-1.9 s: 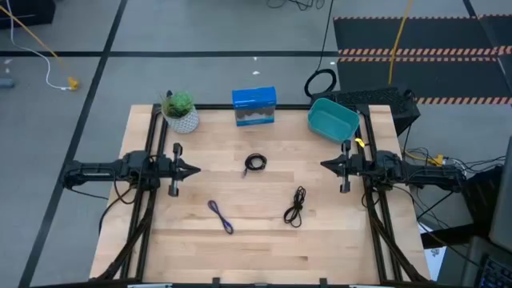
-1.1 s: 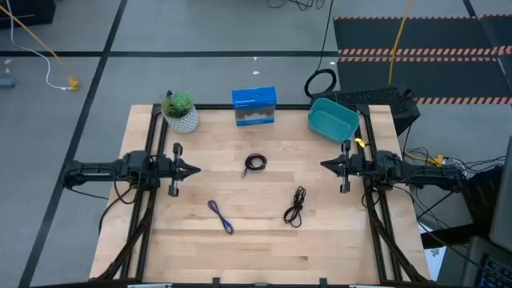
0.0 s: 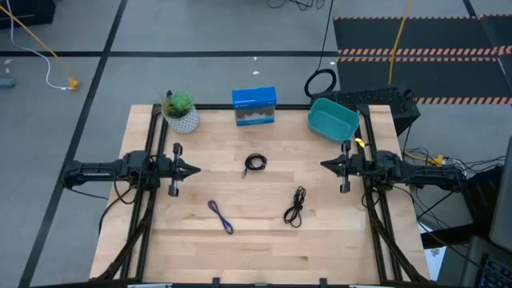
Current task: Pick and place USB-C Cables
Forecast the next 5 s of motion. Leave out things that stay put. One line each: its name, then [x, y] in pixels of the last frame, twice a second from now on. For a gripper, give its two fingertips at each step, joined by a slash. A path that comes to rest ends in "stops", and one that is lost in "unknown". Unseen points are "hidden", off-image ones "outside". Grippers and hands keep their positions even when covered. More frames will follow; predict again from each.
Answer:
robot's left gripper: [201, 170]/[201, 171] [201, 170]/[201, 171] [201, 170]/[201, 171] [201, 171]/[201, 171] [198, 164]/[198, 164] [192, 153]/[192, 153] [174, 138]/[174, 138] [187, 143]/[187, 144] [202, 146]/[202, 147] [202, 152]/[202, 152] [204, 154]/[204, 154]
robot's right gripper: [321, 165]/[321, 165] [321, 165]/[321, 165] [321, 165]/[321, 165] [321, 165]/[321, 165] [321, 165]/[321, 165] [321, 165]/[321, 165] [321, 165]/[321, 165] [321, 165]/[321, 165] [321, 165]/[321, 165] [321, 165]/[321, 165] [326, 155]/[326, 155]

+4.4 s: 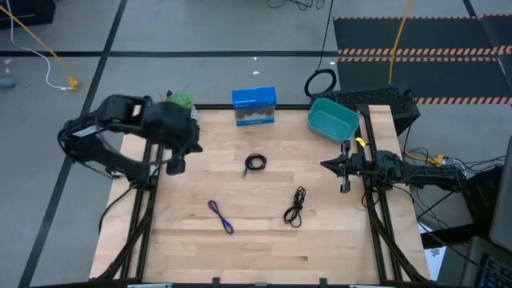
robot's left gripper: [202, 150]/[202, 151] [204, 155]/[204, 155] [203, 154]/[203, 154] [204, 153]/[204, 154] [207, 151]/[207, 151] [210, 150]/[210, 150] [223, 149]/[223, 150] [223, 184]/[223, 184] [221, 205]/[220, 209] [220, 207]/[217, 215] [221, 209]/[217, 216]
robot's right gripper: [321, 165]/[321, 165] [323, 158]/[323, 158] [330, 142]/[330, 142] [323, 136]/[323, 136] [322, 137]/[322, 137] [307, 154]/[307, 154] [311, 155]/[311, 155] [317, 156]/[317, 156] [315, 154]/[315, 154] stops

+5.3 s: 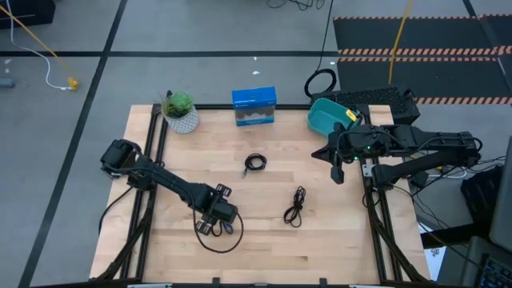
blue bundled USB-C cable: [221, 217] [221, 217] [221, 217] [225, 217] [233, 214] [236, 192] [237, 171] [248, 158] [258, 154] [275, 157] [287, 160]
robot's left gripper: [221, 209]/[217, 216] [222, 211]/[217, 218] [221, 212]/[217, 217] [219, 215]/[218, 217] [227, 213]/[227, 215] [230, 186]/[230, 187] [233, 167]/[233, 169] [252, 153]/[252, 155] [260, 153]/[260, 155] [277, 158]/[277, 159] [290, 161]/[290, 163]
robot's right gripper: [312, 155]/[312, 155] [312, 155]/[312, 155] [312, 154]/[312, 154] [312, 154]/[312, 154] [310, 156]/[310, 156] [296, 157]/[296, 157] [295, 155]/[295, 154] [294, 152]/[294, 152] [287, 154]/[287, 154] [280, 159]/[280, 156] [280, 162]/[280, 155]

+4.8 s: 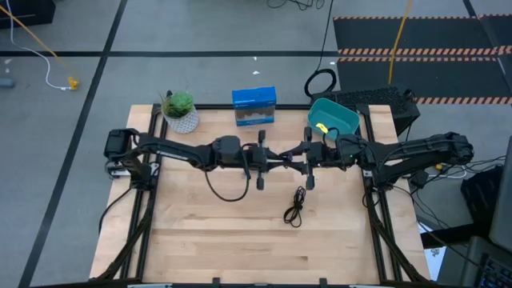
blue bundled USB-C cable: [286, 160] [287, 160] [287, 161] [286, 161] [286, 160] [286, 158] [287, 158] [287, 158] [288, 160] [299, 148] [307, 144]
robot's left gripper: [289, 161]/[289, 163] [289, 162]/[289, 164] [289, 163]/[288, 165] [289, 163]/[289, 165] [289, 163]/[289, 165] [286, 160]/[285, 168] [266, 157]/[265, 164] [247, 161]/[247, 168] [238, 159]/[238, 160] [231, 158]/[231, 159] [231, 157]/[231, 159]
robot's right gripper: [280, 161]/[280, 154] [284, 160]/[284, 153] [287, 161]/[287, 153] [285, 161]/[285, 154] [285, 158]/[285, 157] [285, 158]/[285, 157] [286, 158]/[286, 157] [286, 158]/[286, 157] [286, 160]/[286, 159] [298, 146]/[298, 145] [306, 143]/[306, 143]

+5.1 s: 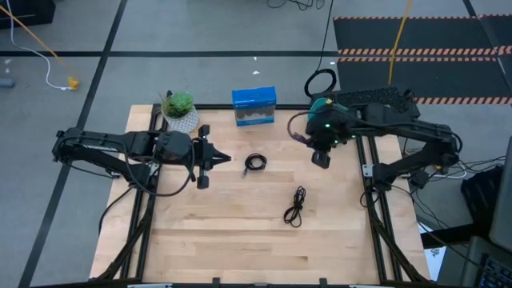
blue bundled USB-C cable: [309, 143] [322, 147] [323, 139] [330, 125] [337, 111] [336, 115] [335, 119] [332, 123] [329, 126] stops
robot's right gripper: [308, 145]/[308, 144] [316, 146]/[316, 145] [319, 138]/[319, 137] [326, 122]/[326, 121] [334, 110]/[334, 109] [333, 110]/[334, 109] [332, 115]/[332, 115] [328, 122]/[328, 122] [325, 124]/[326, 124] [326, 126]/[328, 122] [333, 133]/[337, 128]

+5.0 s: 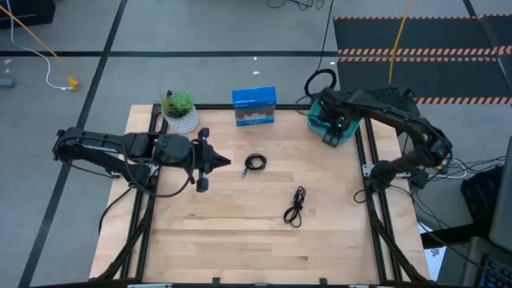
robot's left gripper: [231, 161]/[231, 163] [231, 163]/[231, 164] [233, 162]/[233, 163] [236, 163]/[236, 165] [240, 162]/[240, 164] [240, 160]/[240, 162] [240, 161]/[240, 163] [241, 167]/[241, 169] stops
robot's right gripper: [333, 133]/[337, 128] [352, 149]/[356, 144] [343, 152]/[346, 146] [320, 163]/[321, 155] [295, 169]/[295, 161] [294, 165]/[294, 162] [301, 163]/[301, 159] [293, 187]/[293, 184] [294, 204]/[291, 199] [300, 214]/[295, 206] [299, 219]/[293, 212]

